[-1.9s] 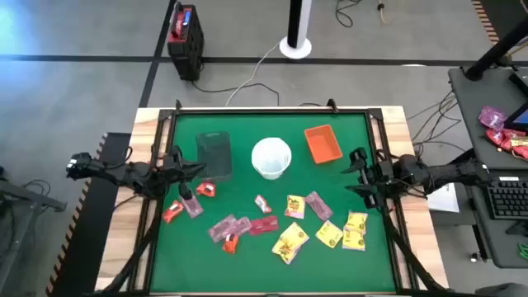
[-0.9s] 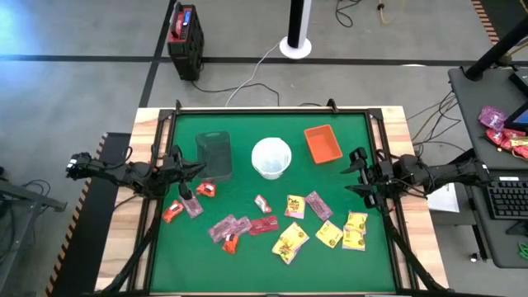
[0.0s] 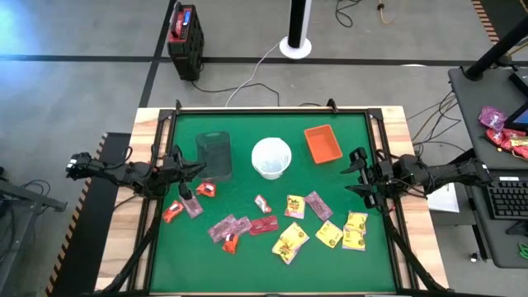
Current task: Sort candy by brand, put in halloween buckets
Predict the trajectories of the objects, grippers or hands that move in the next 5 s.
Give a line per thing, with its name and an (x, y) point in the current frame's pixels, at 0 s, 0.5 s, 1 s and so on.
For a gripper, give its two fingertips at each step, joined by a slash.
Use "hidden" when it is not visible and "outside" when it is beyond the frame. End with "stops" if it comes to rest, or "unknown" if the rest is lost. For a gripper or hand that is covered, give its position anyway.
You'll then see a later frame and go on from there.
yellow candy packet: (295, 206) (295, 206) (295, 206) (295, 206) (295, 206) (295, 206) (295, 206) (293, 205) (283, 185) (274, 159) (270, 151)
left gripper: (205, 164)/(203, 167) (205, 164)/(203, 167) (206, 164)/(205, 167) (207, 164)/(205, 166) (207, 162)/(205, 164) (211, 162)/(209, 164) (222, 166)/(221, 168) (233, 169)/(233, 172) (233, 169)/(233, 172) (235, 170)/(235, 173) (238, 172)/(237, 174)
right gripper: (341, 172)/(345, 187) (341, 172)/(345, 187) (342, 171)/(347, 186) (340, 160)/(343, 172) (322, 164)/(322, 177) (301, 177)/(301, 190) (292, 191)/(294, 203) (292, 200)/(293, 205) (287, 179)/(288, 182) (280, 155)/(280, 158) (275, 142)/(274, 149)

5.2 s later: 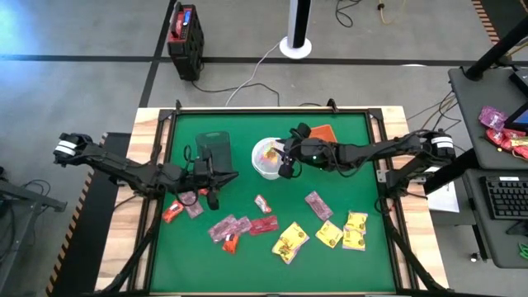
small red and white candy bar: (262, 204) (262, 204) (262, 204) (263, 204) (267, 205) (271, 207) (272, 207) stops
left gripper: (239, 172)/(238, 175) (245, 182)/(244, 186) (258, 199)/(258, 208) (269, 204)/(267, 216) (267, 203)/(265, 214) (265, 202)/(264, 212) (258, 196)/(259, 202) (271, 206)/(271, 217) (275, 204)/(275, 215) (275, 207)/(275, 212) (272, 210)/(272, 214)
right gripper: (275, 141)/(273, 149) (289, 148)/(285, 160) (303, 162)/(301, 174) (302, 165)/(299, 177) (302, 166)/(299, 178) (301, 166)/(299, 179) (301, 167)/(299, 180) (301, 169)/(300, 181) stops

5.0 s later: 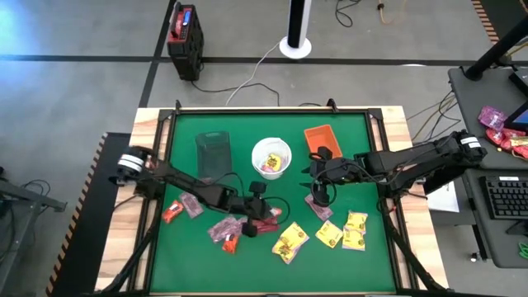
small red and white candy bar: (272, 211) (230, 175) (227, 173) (224, 171) stops
dark red candy packet: (263, 224) (263, 224) (263, 224) (263, 224) (263, 224) (263, 224) (263, 224) (263, 224) (264, 224) (266, 219) (272, 203)
left gripper: (272, 210)/(272, 214) (229, 174)/(229, 179) (228, 165)/(228, 174) (226, 157)/(226, 169) (228, 169)/(227, 179) (231, 187)/(228, 191) stops
right gripper: (300, 172)/(299, 184) (300, 172)/(299, 184) (300, 173)/(298, 185) (300, 175)/(298, 186) (289, 189)/(289, 201) (276, 207)/(277, 220) (271, 213)/(272, 226) (268, 217)/(270, 229) (266, 219)/(268, 230) (269, 216)/(270, 223) (276, 202)/(277, 205)

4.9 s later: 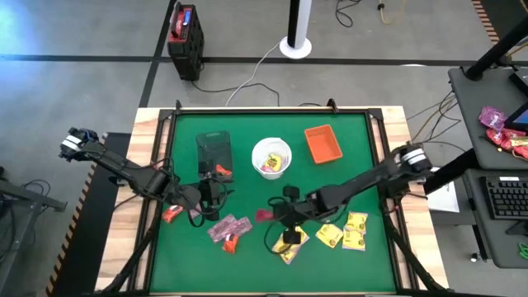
dark red candy packet: (267, 215) (292, 154) (308, 139) (316, 135) (320, 137) hidden hidden (323, 148) hidden (322, 147) (322, 147)
left gripper: (234, 190)/(231, 193) (234, 187)/(231, 191) (234, 177)/(234, 185) (231, 160)/(233, 171) (228, 139)/(229, 152) (203, 113)/(206, 120) (200, 107)/(203, 115) (211, 127)/(213, 134) (220, 159)/(220, 167) (225, 200)/(225, 208) (226, 215)/(222, 226)
right gripper: (271, 214)/(272, 217) (296, 155)/(297, 158) (311, 141)/(312, 144) (318, 137)/(319, 141) (321, 138)/(322, 141) (321, 137)/(322, 141) (321, 136)/(323, 142) (317, 135)/(322, 144) (309, 143)/(312, 154) (306, 163)/(304, 175) (305, 166)/(301, 177)

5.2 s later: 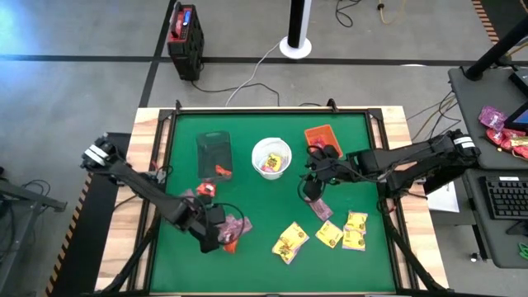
pink candy packet: (222, 228) (223, 227) (226, 224) (226, 210) (236, 177) (246, 178) (247, 177) (290, 157) (324, 147) stops
left gripper: (225, 218)/(221, 230) (226, 221)/(224, 232) (224, 222)/(224, 227) (223, 210)/(223, 214) (231, 177)/(231, 181) (239, 178)/(239, 181) (243, 172)/(245, 180) (240, 164)/(244, 176) stops
right gripper: (304, 166)/(299, 177) (305, 163)/(299, 175) (305, 162)/(299, 173) (299, 162)/(294, 174) (271, 165)/(271, 181) (254, 165)/(253, 179) (253, 173)/(253, 178) (289, 153)/(290, 155) (319, 141)/(322, 146) (310, 151)/(315, 161) (299, 175)/(302, 194)

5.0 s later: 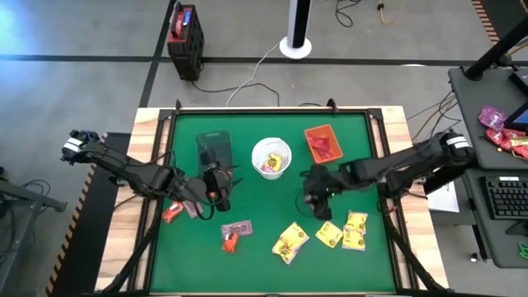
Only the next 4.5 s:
yellow candy packet: (295, 236) (295, 236) (290, 227) (286, 219) (282, 210) (278, 195) (274, 179) (271, 163) stops
left gripper: (239, 166)/(243, 179) (239, 166)/(243, 179) (239, 167)/(243, 180) (239, 168)/(243, 181) (239, 169)/(243, 182) (239, 170)/(243, 183) (239, 171)/(243, 185) (239, 172)/(243, 186) (226, 197)/(227, 211) (217, 208)/(216, 225)
right gripper: (299, 175)/(302, 194) (292, 214)/(297, 229) (290, 210)/(294, 221) (288, 206)/(290, 213) (285, 202)/(287, 205) (284, 183)/(283, 187) (282, 163)/(280, 169) (280, 144)/(276, 150) stops

